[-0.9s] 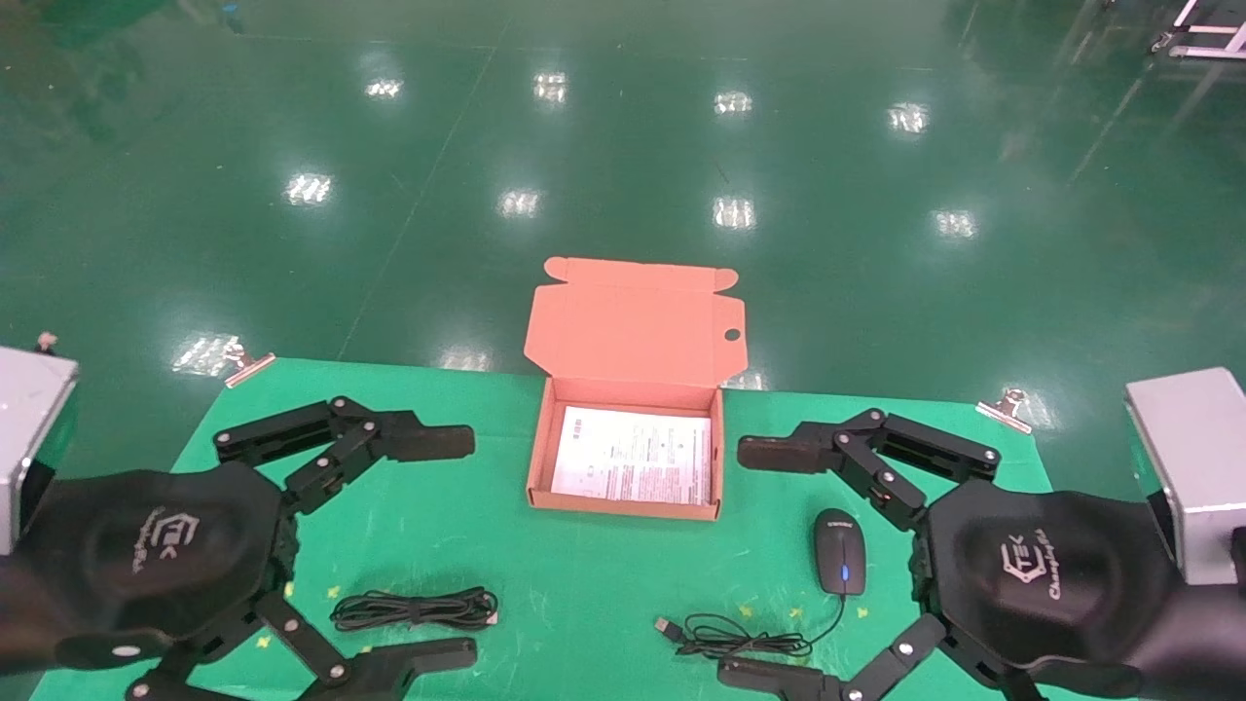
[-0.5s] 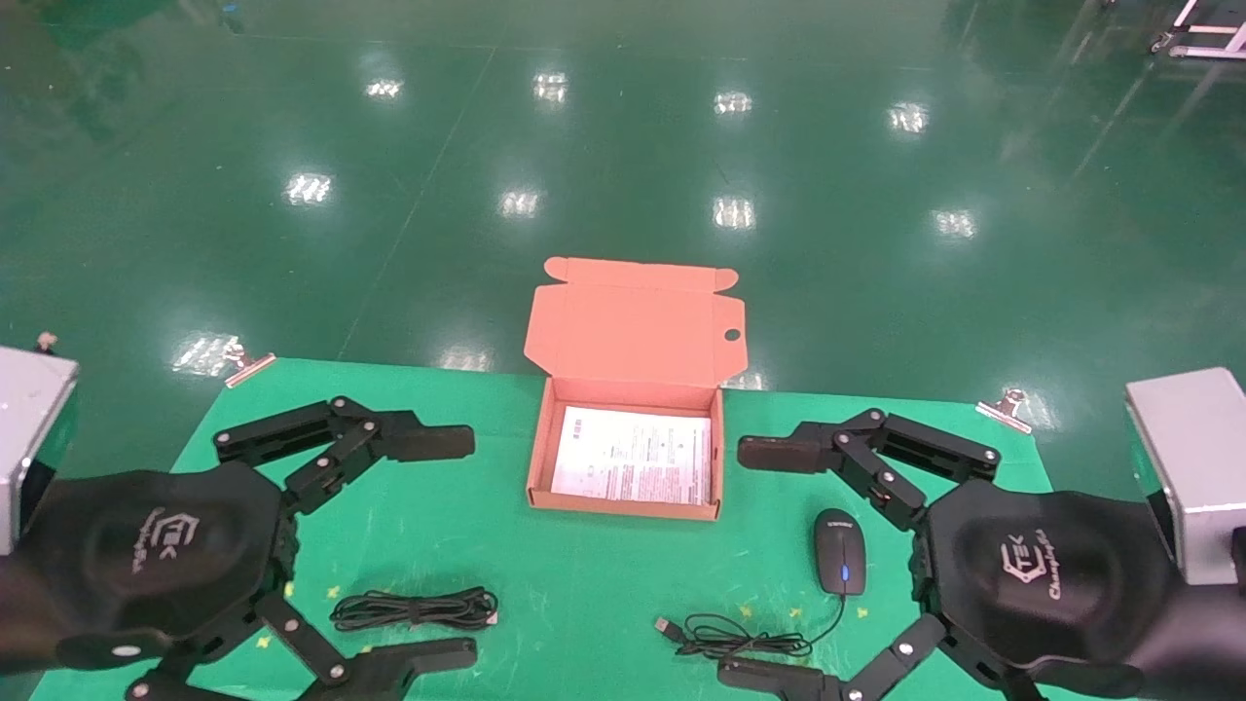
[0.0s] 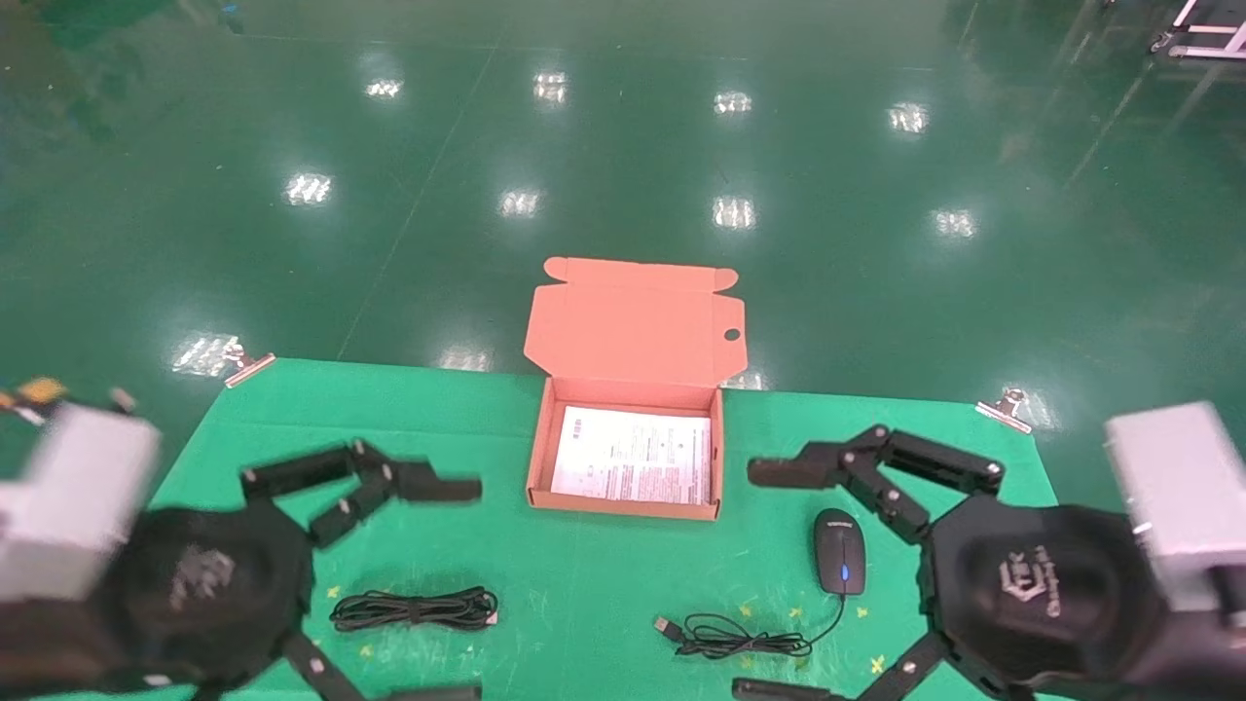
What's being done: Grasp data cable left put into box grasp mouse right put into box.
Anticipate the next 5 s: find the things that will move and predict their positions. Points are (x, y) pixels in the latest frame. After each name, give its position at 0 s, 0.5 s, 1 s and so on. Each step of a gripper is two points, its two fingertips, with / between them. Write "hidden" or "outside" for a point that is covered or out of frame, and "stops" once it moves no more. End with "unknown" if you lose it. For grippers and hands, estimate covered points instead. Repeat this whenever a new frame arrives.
coiled black data cable: (415, 609) (415, 609) (415, 609) (415, 609) (415, 609) (415, 609) (415, 609) (415, 609) (415, 613) (409, 602) (415, 442)
black wired mouse: (839, 553) (839, 553) (839, 553) (839, 553) (839, 553) (839, 553) (839, 553) (839, 553) (839, 553) (841, 543) (772, 431)
robot's left gripper: (467, 687)/(473, 525) outside/(468, 625) outside/(426, 611) (399, 693)/(413, 606) (409, 666)/(410, 589) (408, 662)/(408, 587) (410, 658)/(410, 589) (413, 648)/(413, 601) (415, 635)/(415, 616) (401, 604)/(401, 595) (373, 448)/(372, 439)
robot's right gripper: (759, 683)/(761, 522) outside/(798, 616) outside/(826, 646) outside/(820, 640) outside/(800, 637) (807, 693)/(782, 613) (799, 682)/(779, 609) (795, 672)/(781, 624) (789, 657)/(784, 640) (814, 616)/(812, 609) (863, 421)/(862, 415)

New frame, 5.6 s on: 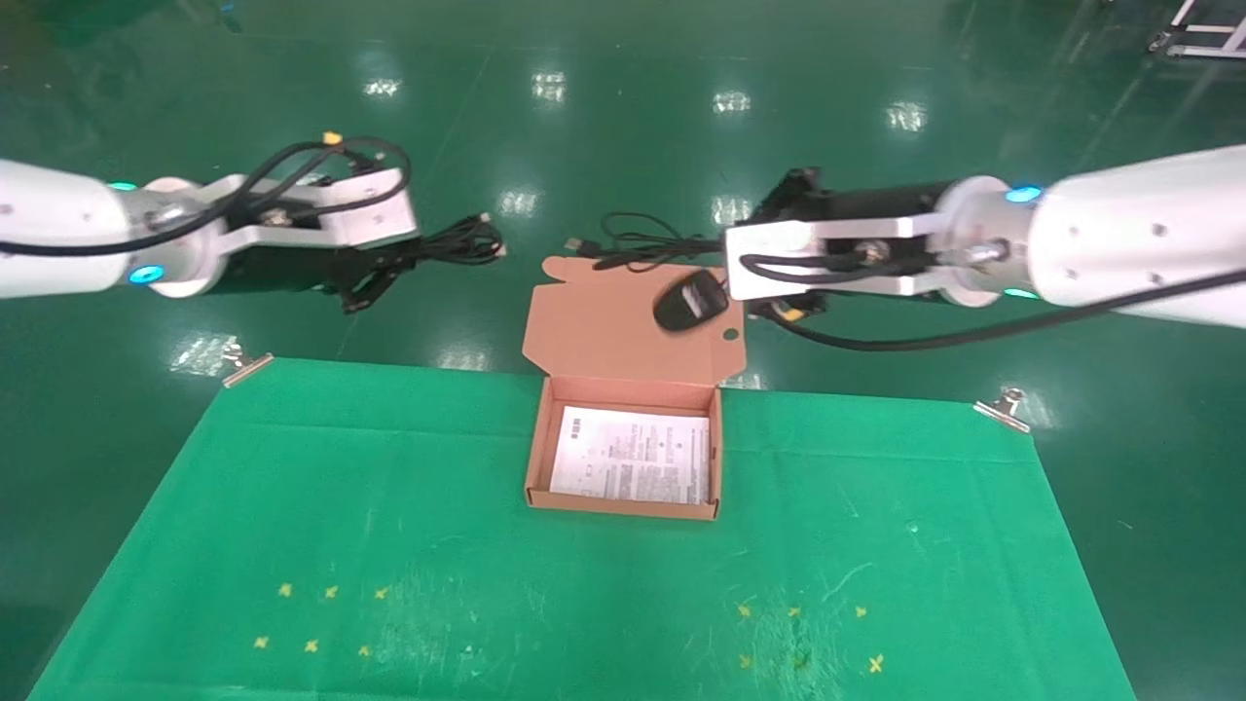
coiled black data cable: (423, 251) (405, 272) (387, 294) (376, 308) (366, 321) (356, 334) (434, 362) (535, 394) (635, 426) (625, 446) (620, 445)
black wired mouse: (689, 296) (677, 342) (664, 388) (642, 412) (616, 431) (591, 450) (588, 460) (591, 467) stops
robot's left gripper: (407, 276)/(405, 267) (408, 258)/(405, 250) (370, 310)/(368, 302) (329, 357)/(327, 348) (326, 360)/(324, 352) (326, 360)/(324, 352) (398, 374)/(396, 366) (556, 400)/(555, 392) (617, 430)/(617, 422) (615, 411)/(613, 396) (603, 326)/(592, 287)
robot's right gripper: (725, 263)/(724, 257) (653, 275)/(652, 269) (627, 331)/(626, 326) (574, 388)/(573, 382) (589, 422)/(589, 417) (628, 424)/(629, 420) (664, 425)/(668, 412) (780, 409)/(792, 372) (835, 437)/(857, 373) (840, 423)/(865, 350) (869, 384)/(885, 304)

